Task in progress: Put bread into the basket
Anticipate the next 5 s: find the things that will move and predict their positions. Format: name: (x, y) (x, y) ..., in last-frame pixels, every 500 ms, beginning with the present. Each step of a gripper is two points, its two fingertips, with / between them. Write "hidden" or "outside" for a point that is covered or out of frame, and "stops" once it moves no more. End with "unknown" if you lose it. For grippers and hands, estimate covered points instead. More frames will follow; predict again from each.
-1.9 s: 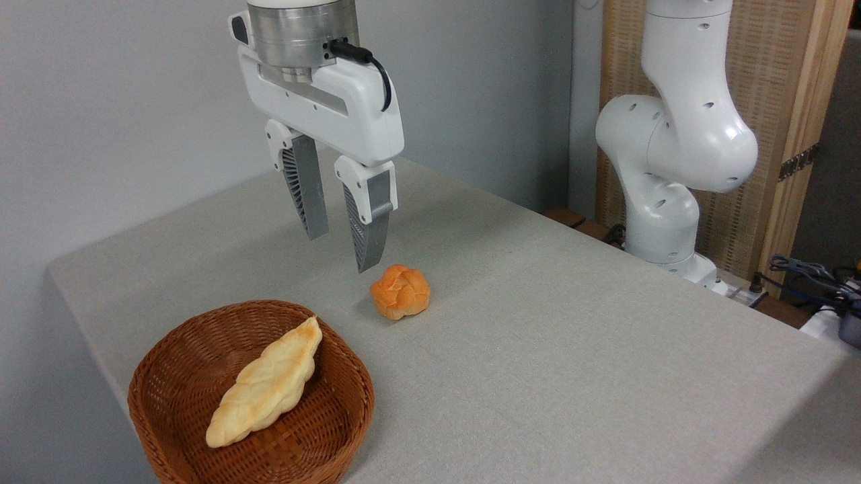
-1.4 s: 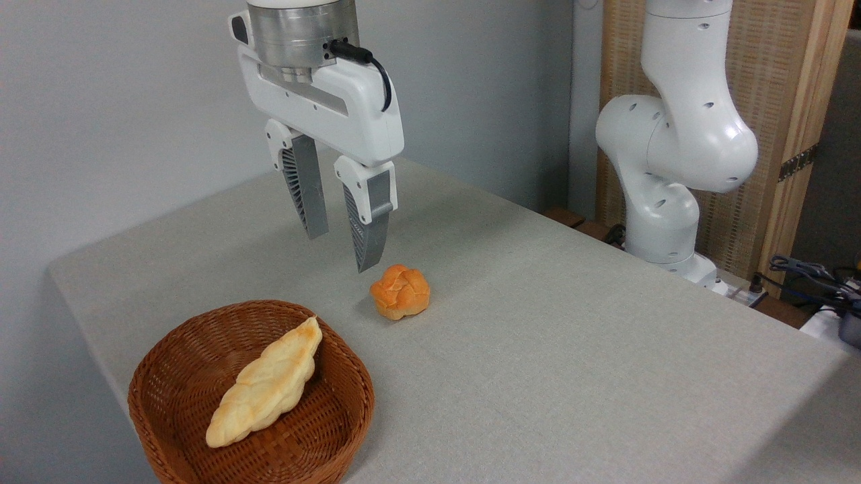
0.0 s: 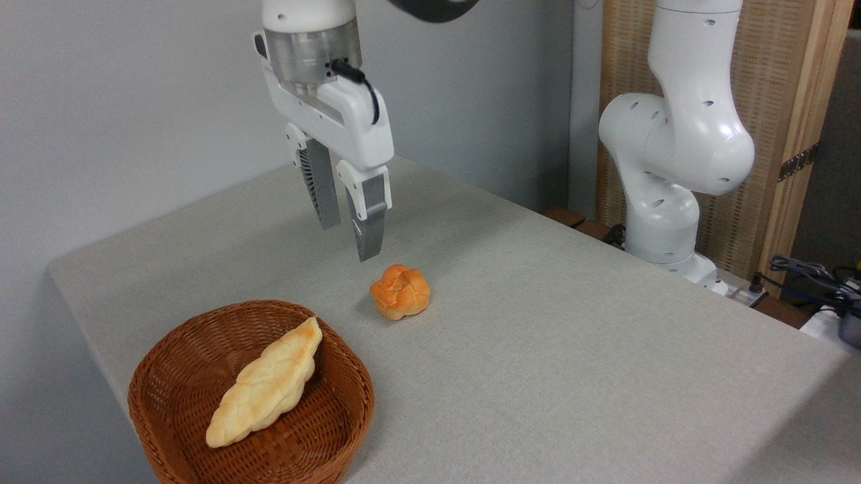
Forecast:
white gripper with grey fingers: (331, 226)/(369, 258) (355, 248)/(384, 279) (371, 262)/(395, 293) (373, 265)/(394, 296) (366, 273)/(386, 304) (374, 280)/(391, 311) (385, 285)/(401, 315) (396, 285)/(412, 315) (399, 284)/(415, 313) (401, 288)/(413, 307) (402, 289)/(412, 305)

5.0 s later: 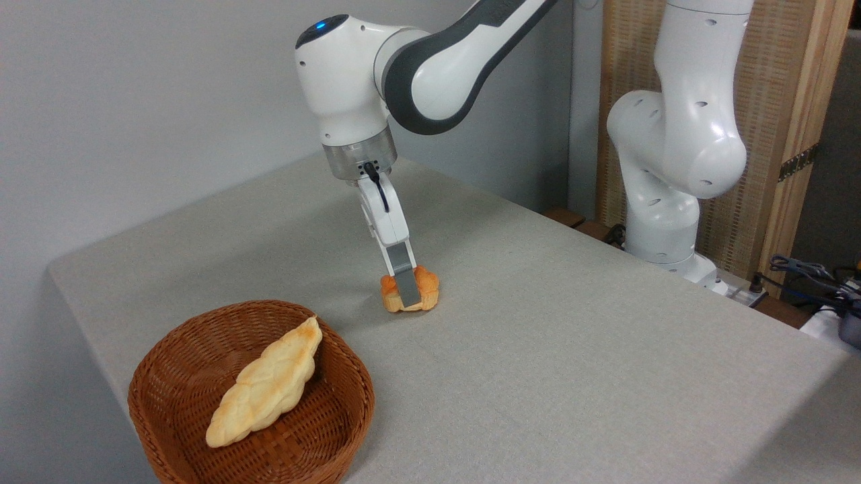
round orange bread roll: (410, 289) (417, 282) (363, 291) (293, 304) (223, 317) (220, 318) (213, 343) (186, 405) (186, 403) (188, 395) (188, 395)
white gripper with grey fingers: (402, 289)/(412, 305) (409, 281)/(416, 293) (354, 288)/(362, 301) (283, 298)/(294, 314) (213, 308)/(226, 327) (208, 296)/(225, 330) (202, 302)/(227, 342) (198, 306)/(232, 346) (191, 294)/(227, 337) (217, 266)/(257, 308) (264, 231)/(306, 266)

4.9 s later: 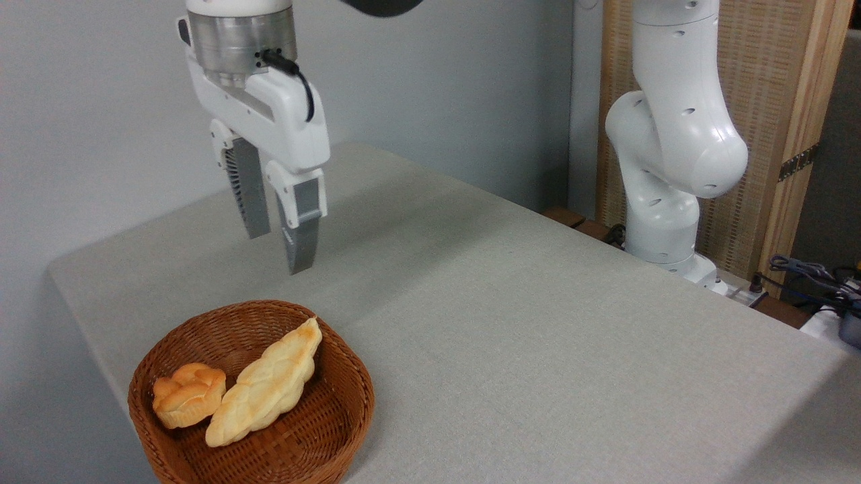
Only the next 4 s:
white gripper with grey fingers: (258, 235)/(300, 272) (285, 212)/(332, 246) (304, 215)/(348, 246) (314, 223)/(361, 253) (320, 229)/(369, 256) (327, 231)/(377, 257) (332, 219)/(382, 247) stops

